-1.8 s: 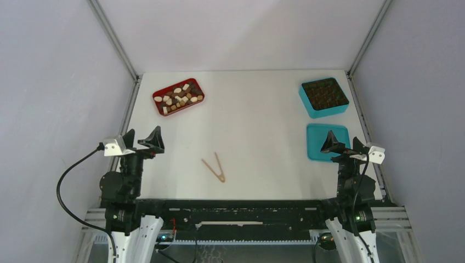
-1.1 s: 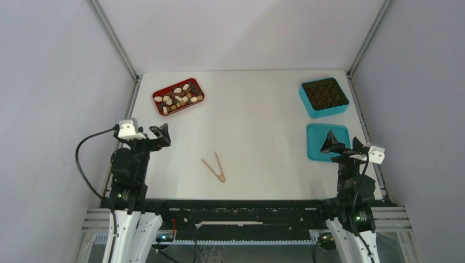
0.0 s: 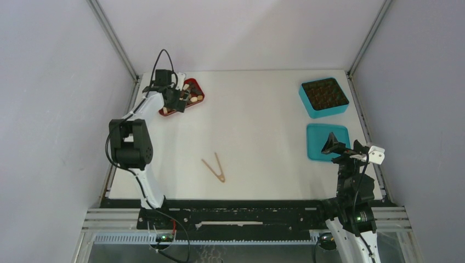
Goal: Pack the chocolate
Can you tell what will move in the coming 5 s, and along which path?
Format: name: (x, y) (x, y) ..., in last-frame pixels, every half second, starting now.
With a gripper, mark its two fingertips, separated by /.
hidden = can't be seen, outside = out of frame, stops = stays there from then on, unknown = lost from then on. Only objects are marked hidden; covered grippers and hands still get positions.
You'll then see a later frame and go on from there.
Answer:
red tray of chocolates: (179, 97) (179, 97) (179, 97) (186, 103) (199, 109) (231, 122) (245, 138) (248, 145) stops
dark chocolate piece: (191, 84) (191, 84) (191, 84) hidden hidden hidden hidden hidden (256, 128) stops
robot's left gripper: (166, 104)/(182, 109) (171, 105)/(181, 109) (174, 110)/(183, 113) (181, 114)/(184, 115) (208, 121)/(208, 121) (240, 137)/(240, 138) (250, 155)/(251, 156) (251, 164)/(254, 167) (235, 140)/(251, 149) (182, 131)/(203, 133) (169, 136)/(191, 137)
robot's right gripper: (332, 133)/(354, 140) (333, 133)/(356, 140) (334, 133)/(356, 140) (335, 133)/(357, 140) (334, 133)/(357, 140) (333, 132)/(355, 139) (331, 132)/(354, 138) (319, 117)/(340, 123) (306, 104)/(324, 109) (309, 93)/(319, 94) (306, 100)/(309, 100)

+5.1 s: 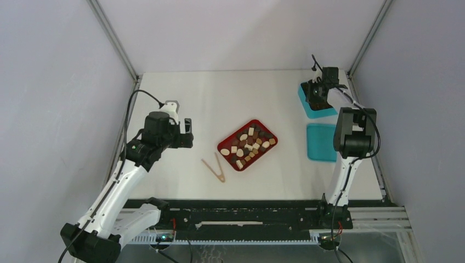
teal box with brown insert: (323, 98) (302, 105) (288, 114) (288, 120) stops
wooden tongs: (216, 168) (216, 168) (216, 168) (216, 168) (216, 168) (216, 168) (215, 169) (210, 173) (211, 163) (219, 144) (233, 130)
robot's left gripper: (170, 135)/(192, 137) (170, 135)/(191, 136) (167, 135)/(189, 134) (177, 141)/(197, 138) (185, 153)/(203, 148) (195, 164)/(208, 161) (201, 162)/(209, 161) (204, 161)/(204, 161) (202, 150)/(202, 150) (207, 129)/(207, 129) (226, 117)/(226, 117)
robot's right gripper: (307, 100)/(307, 100) (292, 108)/(292, 108) (276, 120)/(276, 120) (273, 128)/(274, 127) (274, 125)/(284, 123) (286, 119)/(302, 120) (285, 119)/(300, 121) (281, 117)/(299, 119) (272, 119)/(287, 120) (259, 122)/(269, 122) (254, 123)/(260, 123)

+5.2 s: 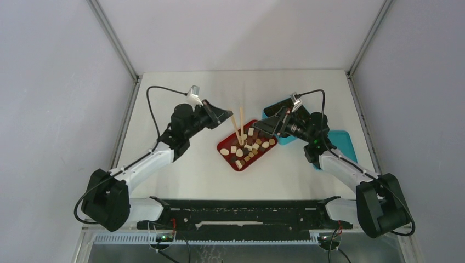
wooden tongs: (239, 126) (250, 120) (254, 121) (257, 123) (255, 125) (253, 126) (252, 128) stops
robot's left gripper: (231, 112)/(231, 112) (243, 104)/(243, 104) (252, 106)/(252, 106) (254, 107)/(254, 107) (243, 108)/(250, 106) (239, 112)/(249, 109) (244, 113)/(252, 110) (246, 114)/(249, 113) (247, 113)/(248, 112) stops
robot's right gripper: (254, 123)/(258, 123) (252, 123)/(255, 123) (253, 125)/(254, 123) (254, 127)/(254, 126) (251, 126)/(253, 124) (248, 129)/(252, 127) stops

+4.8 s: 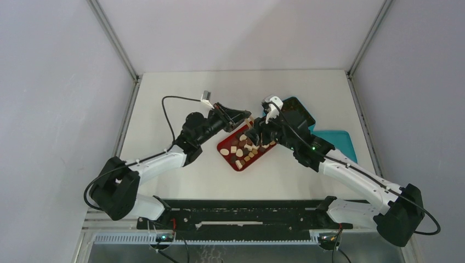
wooden tongs: (254, 131) (252, 132) (251, 132) (250, 132) (249, 132) (248, 134) (248, 135) (250, 137) (254, 140) (263, 142) (263, 138)
robot's left gripper: (250, 113)/(250, 112) (248, 115)/(249, 113) (247, 117)/(248, 115) (246, 116)/(246, 114) (245, 118)/(245, 116) (246, 120)/(246, 118) (245, 120)/(245, 119) (239, 127)/(242, 118) (200, 125)/(214, 116) (160, 124)/(184, 122) (152, 129)/(177, 127)
robot's right gripper: (245, 133)/(253, 127) (247, 132)/(252, 129) (246, 133)/(250, 130) (243, 133)/(250, 128) (242, 132)/(250, 126) (241, 134)/(249, 129) (243, 133)/(248, 130) (245, 135)/(249, 132) (252, 142)/(256, 139) (260, 146)/(266, 142) (263, 144)/(269, 141)

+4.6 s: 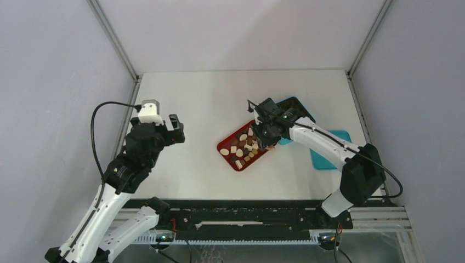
wooden tongs: (264, 140) (263, 138) (263, 136) (262, 135) (264, 136) (264, 134) (276, 117) (294, 103) stops
robot's left gripper: (157, 126)/(181, 124) (152, 129)/(177, 127) (154, 129)/(178, 127) (155, 130)/(179, 128) (155, 130)/(179, 128) (155, 130)/(179, 128) (154, 130)/(178, 128) (148, 133)/(172, 130) (144, 133)/(168, 128) (139, 132)/(163, 127) (140, 131)/(164, 127)
robot's right gripper: (261, 146)/(267, 142) (263, 144)/(270, 141) (262, 143)/(267, 141) (264, 144)/(269, 141) (263, 144)/(269, 141) (265, 143)/(270, 141) (273, 120)/(278, 119) (294, 106)/(299, 105) stops

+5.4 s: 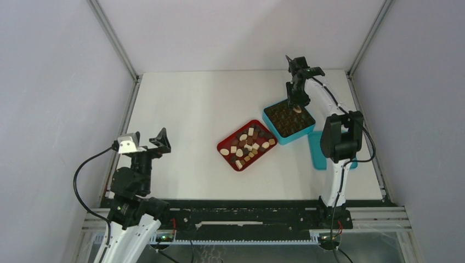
wooden tongs: (294, 104) (276, 120) (263, 133) (260, 138) (258, 137) (260, 137) (261, 136) (262, 136) (266, 134) (283, 118) (288, 112)
robot's right gripper: (293, 108)/(299, 107) (274, 124)/(280, 122) (262, 138)/(268, 136) (258, 146)/(264, 143) (257, 142)/(263, 140) (262, 142)/(267, 139) (260, 142)/(267, 139) (263, 141)/(265, 140) (266, 133)/(266, 132) (285, 117)/(286, 116) (289, 112)/(290, 112)

